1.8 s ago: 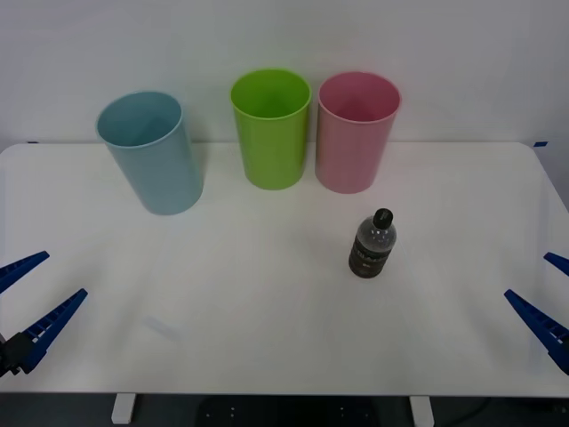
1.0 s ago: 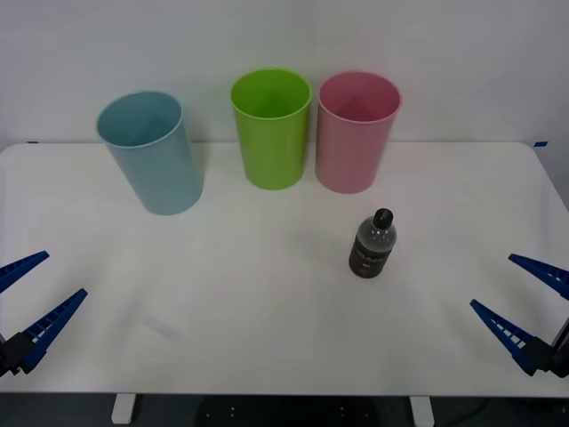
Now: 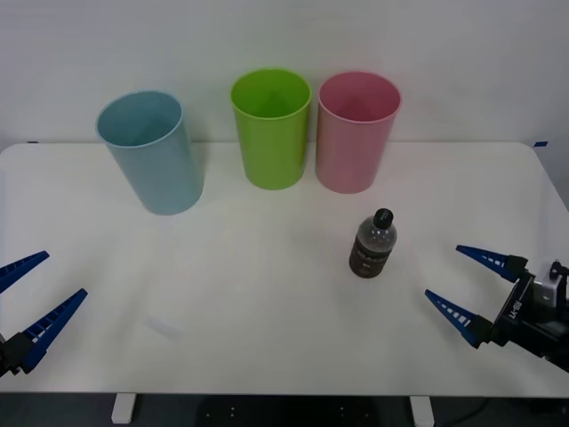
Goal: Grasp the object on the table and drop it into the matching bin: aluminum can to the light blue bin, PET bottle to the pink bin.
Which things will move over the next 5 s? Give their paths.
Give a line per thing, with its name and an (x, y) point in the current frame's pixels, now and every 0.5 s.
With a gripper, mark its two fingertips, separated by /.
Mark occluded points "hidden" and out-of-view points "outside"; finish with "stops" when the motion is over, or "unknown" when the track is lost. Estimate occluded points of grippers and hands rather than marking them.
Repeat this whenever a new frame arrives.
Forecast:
PET bottle with black cap: (373, 246) (373, 246) (373, 246) (373, 246) (373, 246) (373, 246) (374, 243) (380, 231) (399, 211) (417, 187) (431, 149)
robot's right gripper: (430, 291)/(458, 250) (409, 280)/(439, 242) (386, 271)/(417, 236) (367, 266)/(400, 232) (353, 262)/(385, 228) (349, 258)/(381, 227) (362, 244)/(369, 237) (367, 230)/(374, 224) (390, 217)/(397, 212) (400, 187)/(407, 182) (412, 151)/(418, 147)

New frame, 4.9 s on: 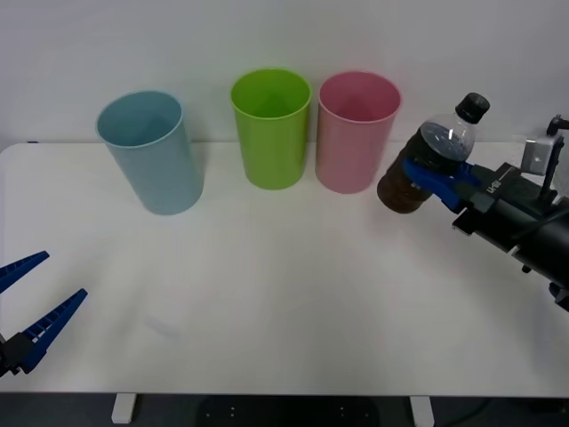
PET bottle with black cap: (430, 156) (433, 106) (425, 65) (404, 39) (387, 31) (377, 34) (373, 44) hidden hidden hidden hidden
robot's right gripper: (411, 156)/(417, 152) (418, 102)/(425, 99) (406, 65)/(413, 61) (387, 41)/(395, 38) (370, 34)/(378, 32) (363, 35)/(371, 33) (349, 39)/(383, 29) (351, 40)/(394, 29) (372, 66)/(415, 49) (398, 103)/(441, 81) (421, 170)/(458, 137)

